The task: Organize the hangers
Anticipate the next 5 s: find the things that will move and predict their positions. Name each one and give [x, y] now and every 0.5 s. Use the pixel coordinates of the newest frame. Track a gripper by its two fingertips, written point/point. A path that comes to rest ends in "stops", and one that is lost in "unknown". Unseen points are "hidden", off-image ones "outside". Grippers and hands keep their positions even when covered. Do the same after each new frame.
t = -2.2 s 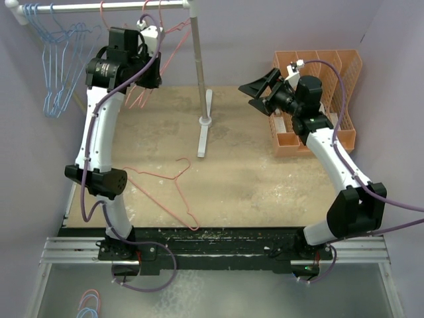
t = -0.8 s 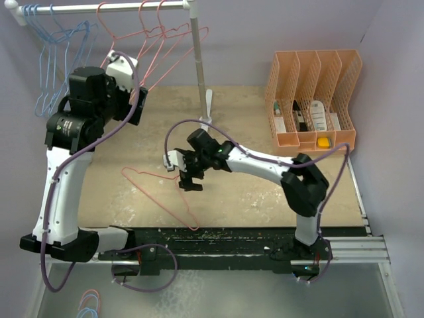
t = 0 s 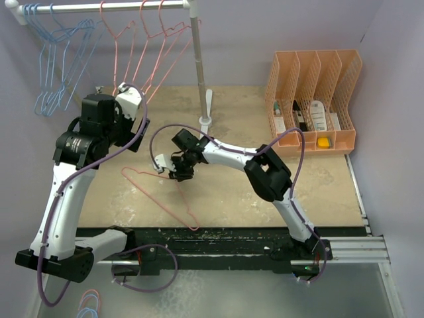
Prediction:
pink wire hanger: [166, 191] [162, 188] [163, 189] [163, 189] [166, 185] [171, 183] [176, 182] [180, 184] stops
robot's left gripper: [111, 123]/[138, 137] [116, 126]/[141, 141] [122, 133]/[143, 151] [123, 134]/[144, 152] [123, 140]/[141, 160] [134, 166]/[144, 187] [139, 164]/[147, 187] [153, 175]/[153, 200] [159, 173]/[160, 196] [159, 172]/[160, 196] [156, 177]/[155, 201]
robot's right gripper: [179, 181]/[177, 175] [178, 180]/[178, 180] [181, 188]/[182, 186] [183, 189]/[185, 185] [188, 186]/[188, 186] [191, 190]/[191, 190] [199, 191]/[199, 191] [199, 186]/[199, 186] [200, 189]/[205, 185] [199, 193]/[204, 188] [199, 194]/[202, 190]

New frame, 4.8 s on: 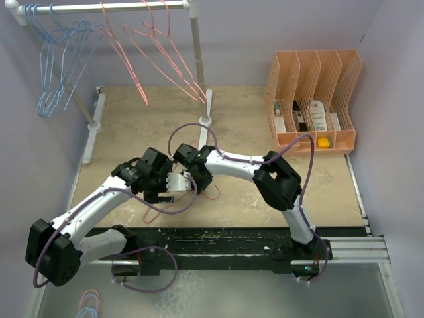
pink wire hanger: [180, 184] [178, 183] [177, 182] [176, 181] [178, 181] [178, 182] [178, 182] [178, 182] [178, 183] [180, 182] [183, 175]
robot's left gripper: [156, 173]/[157, 197] [164, 182]/[161, 205] [162, 187]/[159, 210] [159, 188]/[157, 210] [161, 193]/[160, 211] [161, 192]/[161, 211] [161, 191]/[161, 210] [161, 191]/[161, 211] [161, 190]/[162, 211] [165, 188]/[165, 208] [171, 197]/[171, 199]
robot's right gripper: [198, 194]/[203, 190] [197, 194]/[197, 194] [195, 193]/[195, 193] [193, 182]/[193, 182] [190, 180]/[192, 179] [195, 189]/[201, 184] [194, 195]/[200, 190] [198, 191]/[198, 191] [198, 192]/[198, 192] [200, 189]/[200, 189] [202, 184]/[202, 184]

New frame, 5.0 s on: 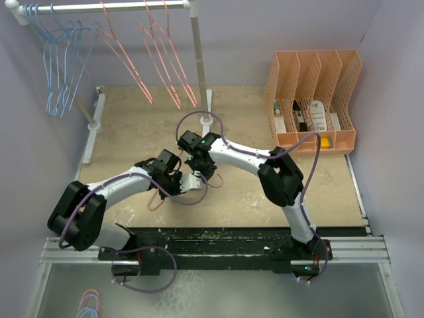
pink wire hanger: [183, 174] [183, 173] [181, 174] [175, 175] [171, 175] [170, 180] [166, 186] [169, 165] [171, 154] [173, 150] [177, 147]
robot's left gripper: [172, 196]/[172, 197] [179, 179]/[179, 179] [151, 207]/[151, 208] [142, 201]/[143, 205] [135, 198]/[136, 202] [134, 198]/[134, 200] [137, 189]/[141, 201] [147, 195]/[148, 208] [144, 189]/[148, 202] [145, 190]/[145, 190] [146, 191]/[146, 191]
robot's right gripper: [202, 183]/[202, 183] [191, 165]/[194, 164] [206, 161]/[223, 157] [208, 180]/[221, 176] [195, 185]/[206, 180] [200, 191]/[201, 191] [198, 189]/[199, 189] [194, 168]/[194, 168] [190, 160]/[191, 160] [187, 157]/[187, 157] [177, 131]/[193, 135]

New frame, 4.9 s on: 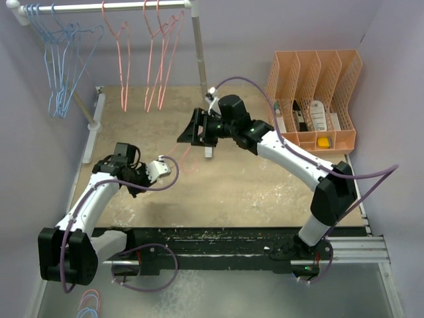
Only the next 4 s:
pink wire hanger: [177, 149] [180, 133] [159, 79] [136, 59] [129, 70] [136, 60] [131, 44] stops
robot's left gripper: [146, 191]/[146, 191] [148, 183]/[148, 183] [148, 152]/[148, 153] [137, 143]/[138, 143] [137, 148]/[137, 148] [144, 123]/[144, 123] [142, 106]/[143, 106] [144, 101]/[144, 101] [145, 100]/[145, 100]
robot's right gripper: [178, 139]/[191, 143] [216, 51]/[237, 56] [227, 64]/[247, 70] [226, 75]/[245, 81] [224, 81]/[242, 86] [226, 83]/[244, 88] stops

